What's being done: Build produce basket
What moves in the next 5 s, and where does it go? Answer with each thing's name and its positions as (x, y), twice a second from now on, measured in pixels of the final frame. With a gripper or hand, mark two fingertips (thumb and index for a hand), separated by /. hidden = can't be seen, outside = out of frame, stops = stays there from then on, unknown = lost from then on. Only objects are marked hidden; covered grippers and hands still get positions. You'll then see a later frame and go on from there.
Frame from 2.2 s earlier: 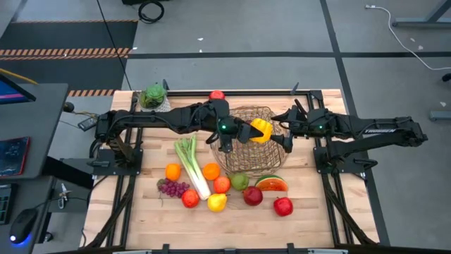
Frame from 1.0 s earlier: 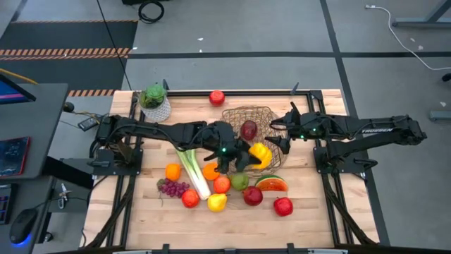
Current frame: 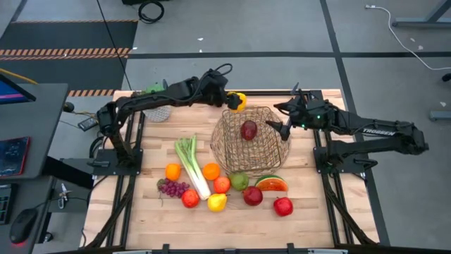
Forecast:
yellow bell pepper: (237, 102) (240, 111) (244, 123) (246, 130) (250, 140) (254, 147) (253, 149) (247, 147) stops
robot's left gripper: (231, 100)/(242, 103) (234, 105)/(245, 107) (243, 115)/(247, 129) (246, 123)/(249, 139) (250, 133)/(252, 146) (253, 140)/(253, 154) (253, 141)/(252, 158) (244, 125)/(242, 144) (223, 97)/(228, 115) (210, 90)/(216, 105) (207, 89)/(211, 103)

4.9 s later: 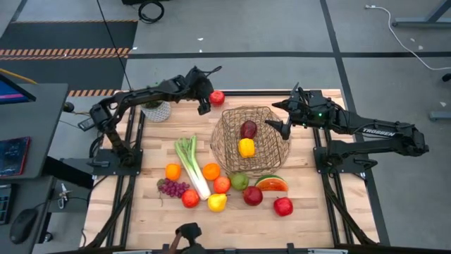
human hand: (183, 250)/(180, 233) (188, 245)/(184, 231) (193, 241)/(189, 229) (195, 240)/(192, 231) (195, 241)/(191, 233) (195, 245)/(191, 238) outside outside outside outside outside
robot's left gripper: (207, 88)/(212, 103) (214, 90)/(217, 101) (214, 91)/(216, 99) (215, 94)/(216, 98) (215, 97)/(215, 97) (214, 98)/(214, 98) (214, 94)/(214, 95) stops

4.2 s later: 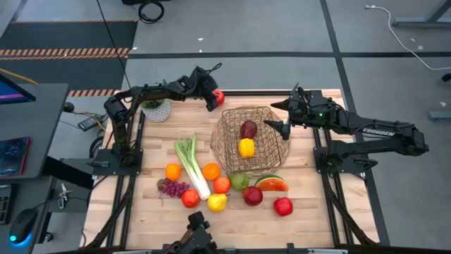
red pomegranate: (217, 98) (217, 98) (217, 98) (216, 98) (217, 97) (218, 96) (227, 100) (240, 113) (250, 124) (254, 134) (255, 142)
robot's left gripper: (214, 91)/(218, 97) (214, 93)/(216, 98) (214, 94)/(216, 98) (215, 96)/(215, 97) (214, 97)/(214, 97) (213, 94)/(213, 94) (224, 95)/(224, 95) (239, 112)/(239, 112) (246, 120)/(246, 120) (256, 129)/(256, 129) (260, 141)/(260, 141)
robot's right gripper: (265, 121)/(270, 106) (265, 121)/(270, 106) (265, 121)/(270, 105) (265, 121)/(270, 105) (265, 121)/(270, 105) (265, 121)/(270, 106) (265, 121)/(270, 105) (266, 119)/(272, 103) (277, 116)/(282, 100) stops

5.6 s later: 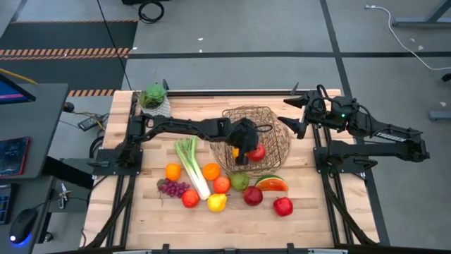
round orange: (211, 171) (211, 171) (211, 171) (211, 171) (211, 171) (211, 171) (211, 171) (211, 171) (211, 171) (211, 165) (211, 156)
robot's left gripper: (256, 150)/(256, 150) (255, 154)/(254, 158) (252, 144)/(250, 153) (236, 144)/(235, 153) (218, 155)/(217, 164) (207, 169)/(207, 177) (210, 164)/(211, 181) (211, 166)/(212, 183) (211, 165)/(212, 180) (211, 165)/(211, 177) (208, 151)/(211, 163)

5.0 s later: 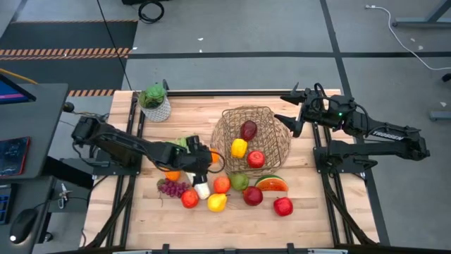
round orange: (211, 156) (220, 146) (230, 135) (231, 143) (232, 151) (232, 153) (232, 155) (234, 155) (239, 151) (240, 143) (240, 143)
robot's left gripper: (208, 151)/(211, 163) (220, 138)/(223, 151) (229, 130)/(232, 144) (232, 137)/(232, 151) (235, 149)/(229, 150) (236, 156)/(230, 148) (237, 160)/(231, 151) (237, 160)/(231, 151) (243, 144)/(241, 150) (241, 137)/(242, 147) (241, 135)/(242, 147)
robot's right gripper: (274, 115)/(280, 98) (274, 114)/(279, 98) (270, 117)/(276, 101) (270, 118)/(276, 101) (267, 125)/(270, 108) stops

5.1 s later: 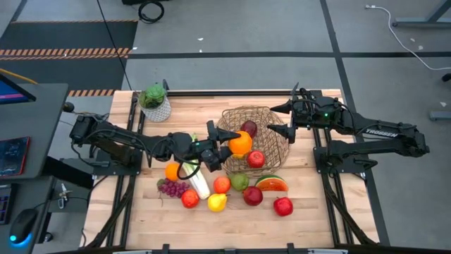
round orange: (240, 143) (238, 140) (229, 140) (229, 137) (229, 134) (228, 132) (228, 133) (233, 132) (237, 130) stops
robot's left gripper: (241, 135)/(242, 147) (238, 131)/(241, 146) (232, 133)/(230, 151) (231, 129)/(230, 140) (231, 128)/(230, 138) (230, 129)/(230, 139) (230, 131)/(229, 143) (230, 129)/(228, 143) (237, 122)/(235, 132) (242, 124)/(238, 130) (243, 127)/(239, 132)
robot's right gripper: (267, 125)/(270, 110) (267, 126)/(270, 110) (267, 126)/(270, 110) (267, 125)/(270, 109) (267, 125)/(270, 109) (267, 125)/(270, 109) (267, 125)/(270, 109) (262, 129)/(264, 112) (251, 134)/(251, 116) (244, 139)/(245, 119) (240, 139)/(242, 119)

